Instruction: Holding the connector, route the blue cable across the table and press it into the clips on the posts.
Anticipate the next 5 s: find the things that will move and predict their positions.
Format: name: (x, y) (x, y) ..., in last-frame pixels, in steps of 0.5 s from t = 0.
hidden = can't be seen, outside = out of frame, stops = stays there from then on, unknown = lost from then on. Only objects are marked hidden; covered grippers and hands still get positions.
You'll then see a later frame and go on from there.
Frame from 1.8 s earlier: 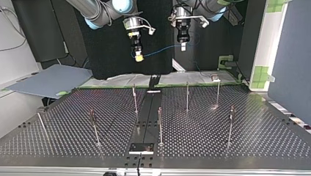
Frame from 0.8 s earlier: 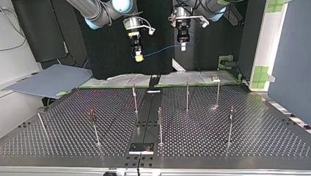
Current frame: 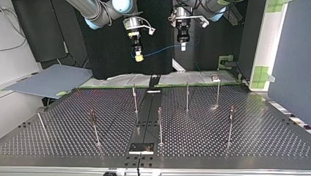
blue cable: (171, 47) (171, 47) (171, 47) (171, 47) (171, 47) (171, 46) (172, 46) (172, 46) (173, 47) (176, 53) (181, 61)
robot's left gripper: (183, 50) (183, 50) (183, 50) (183, 50) (183, 50) (184, 50) (184, 50) (184, 50) (184, 50) (188, 55) (197, 66)
robot's right gripper: (140, 58) (140, 58) (140, 58) (140, 58) (140, 58) (140, 55) (140, 54) (140, 54) (141, 55) (146, 63) (150, 74)

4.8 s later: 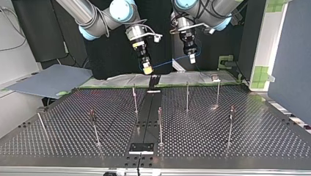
blue cable: (179, 58) (185, 65) (192, 70) (198, 74) (204, 82) (210, 90) (215, 99) (219, 104) (221, 106) (220, 110) (219, 112)
robot's left gripper: (193, 62) (207, 69) (221, 74) (232, 80) (230, 89) (236, 98) (245, 105) (251, 113) (253, 119) (259, 125) (252, 127)
robot's right gripper: (149, 70) (151, 78) (156, 83) (163, 85) (170, 91) (176, 98) (181, 107) (186, 111) (186, 112) (182, 120) (177, 127)

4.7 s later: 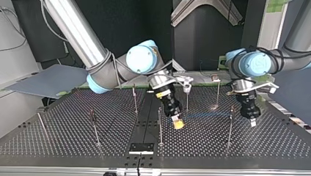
blue cable: (220, 112) (219, 112) (219, 112) (219, 108) (219, 107) (218, 108) (217, 109) (217, 109) (216, 108) (215, 108) (215, 105)
robot's left gripper: (254, 126) (254, 126) (254, 121) (249, 114) (243, 100) (236, 97) (222, 100) (216, 105) (215, 112) stops
robot's right gripper: (179, 122) (178, 127) (181, 121) (183, 115) (183, 113) (181, 115) (181, 118) (179, 118) (176, 119) (176, 120) (178, 117)

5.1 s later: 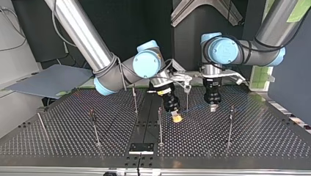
blue cable: (215, 104) (214, 94) (212, 89) (210, 87) (209, 87) (208, 88) (208, 89) (208, 89) (209, 88) (208, 89) (206, 91)
robot's left gripper: (213, 111) (213, 99) (208, 88) (203, 86) (202, 88) (201, 92) (199, 91) (202, 89) (204, 87) (201, 89) (196, 96)
robot's right gripper: (178, 115) (174, 104) (170, 93) (167, 85) (164, 83) (161, 88) (159, 89) (159, 91) (159, 87) (159, 85) (155, 89)

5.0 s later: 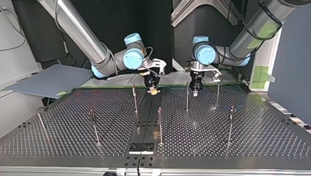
robot's left gripper: (196, 96) (199, 100) (200, 98) (199, 92) (200, 92) (197, 85) (188, 79) (177, 82) (173, 88) (171, 94) (173, 94)
robot's right gripper: (155, 89) (150, 93) (149, 94) (148, 94) stops

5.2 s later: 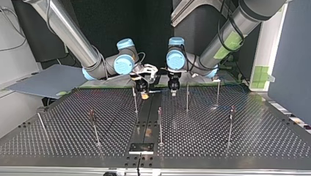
blue cable: (205, 93) (204, 92) (203, 94) (201, 96) (200, 98) (199, 100) (198, 105) (196, 111) (194, 114) stops
robot's left gripper: (173, 94) (174, 93) (172, 96) (172, 99) (175, 103) (177, 108) (176, 115) (175, 125) (177, 132) (176, 127) (176, 118)
robot's right gripper: (146, 93) (145, 94) (138, 100) (132, 102) (129, 105) (129, 106) (125, 111) (120, 117) (115, 120) (114, 120) (111, 120)

